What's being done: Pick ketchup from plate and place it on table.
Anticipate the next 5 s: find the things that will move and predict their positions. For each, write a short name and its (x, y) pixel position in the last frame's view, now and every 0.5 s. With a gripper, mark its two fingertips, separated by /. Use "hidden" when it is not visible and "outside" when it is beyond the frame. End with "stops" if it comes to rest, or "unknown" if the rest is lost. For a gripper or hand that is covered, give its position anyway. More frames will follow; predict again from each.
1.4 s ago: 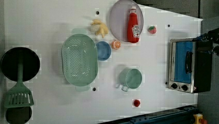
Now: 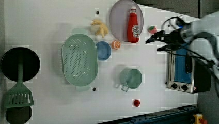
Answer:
red ketchup bottle: (133, 26) (133, 26) (133, 27) (133, 27) (133, 26) (138, 30) (152, 38) (167, 46) (173, 53) (161, 58) (149, 63)
black robot gripper: (145, 43)/(157, 50) (137, 35)/(149, 39) (132, 30)/(143, 32) (126, 28)/(137, 30) (127, 25)/(136, 27) (131, 30)/(140, 31) (144, 38)/(154, 39) (158, 45)/(169, 47) (166, 51)/(177, 53) (159, 51)/(170, 54) (153, 52)/(163, 56)

